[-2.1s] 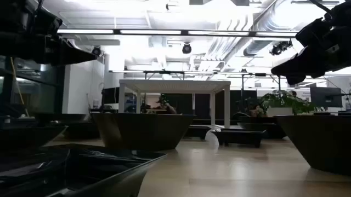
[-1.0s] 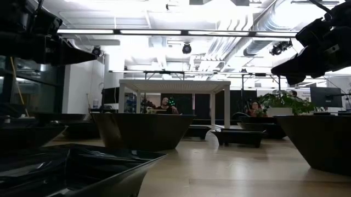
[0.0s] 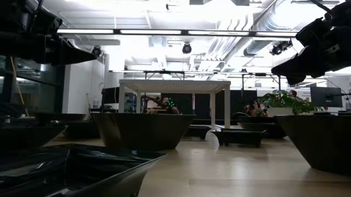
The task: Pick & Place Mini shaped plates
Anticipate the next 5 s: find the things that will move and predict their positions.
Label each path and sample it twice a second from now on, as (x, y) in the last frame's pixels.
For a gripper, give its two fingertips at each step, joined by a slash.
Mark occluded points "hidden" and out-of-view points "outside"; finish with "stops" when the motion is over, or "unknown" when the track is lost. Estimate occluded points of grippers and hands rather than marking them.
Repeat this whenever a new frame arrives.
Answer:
robot's right gripper: (272, 72)/(271, 73) (272, 72)/(271, 73) (272, 72)/(271, 73) (272, 72)/(272, 73) (270, 71)/(270, 72) (275, 63)/(275, 64) (279, 78)/(279, 79) (273, 93)/(273, 94) (274, 110)/(278, 113) (266, 106)/(268, 111) (272, 120)/(274, 122)

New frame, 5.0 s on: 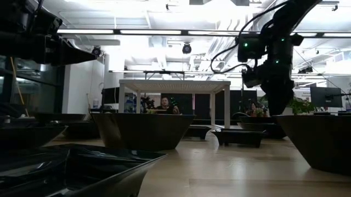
black hexagonal mini plate: (263, 125) (263, 125) (263, 125) (266, 121) (260, 99) (236, 56) (217, 37) (203, 54) (200, 71) (203, 74) (203, 74)
robot's right gripper: (272, 120)/(274, 122) (275, 122)/(276, 125) (275, 123)/(276, 124) (278, 123)/(278, 123) (275, 106)/(275, 106) (250, 61)/(250, 61) (222, 32)/(222, 32) (216, 58)/(216, 58) (212, 71)/(212, 71) (215, 73)/(215, 73) (215, 73)/(215, 73)

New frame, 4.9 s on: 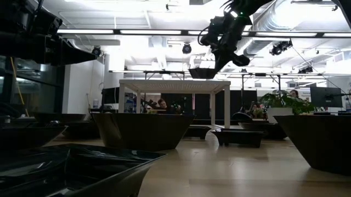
robot's right gripper: (215, 73)/(215, 73) (213, 74)/(213, 74) (212, 74)/(212, 74) (212, 76)/(213, 76) (212, 75)/(212, 75) (211, 74)/(212, 75) (210, 73)/(213, 75) (211, 73)/(215, 76) (217, 72)/(223, 76) (226, 62)/(232, 66) (238, 48)/(243, 52)

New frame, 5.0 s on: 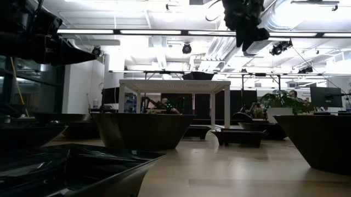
robot's right gripper: (238, 48)/(243, 52) (250, 34)/(254, 38) (253, 24)/(257, 29) (261, 12)/(265, 18) (297, 51)/(301, 58) (318, 65)/(325, 77) (328, 58)/(337, 75) (339, 82)/(347, 97) (348, 98)/outside (340, 72)/(345, 81) outside

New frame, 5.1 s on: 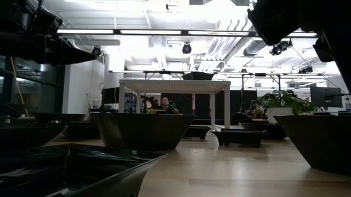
black hexagonal mini plate: (340, 143) (340, 143) (340, 143) (343, 141) (350, 136) (313, 82) (243, 28) (222, 35) (209, 38) (204, 46) (201, 56)
robot's right gripper: outside outside outside outside outside (295, 70)/(295, 70) (238, 33)/(238, 34) (220, 34)/(220, 34) (212, 38)/(212, 38) (203, 41)/(203, 41) (202, 56)/(202, 56)

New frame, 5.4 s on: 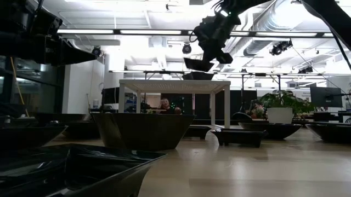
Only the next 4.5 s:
black hexagonal mini plate: (199, 65) (198, 68) (197, 73) stops
robot's right gripper: (202, 65)/(203, 65) (202, 69)/(202, 69) (202, 69)/(203, 70) (202, 68)/(204, 69) (218, 47)/(220, 50) (235, 44)/(235, 48) (221, 58)/(215, 63) (195, 64)/(189, 66) (188, 83)/(176, 81) (205, 90)/(191, 90)

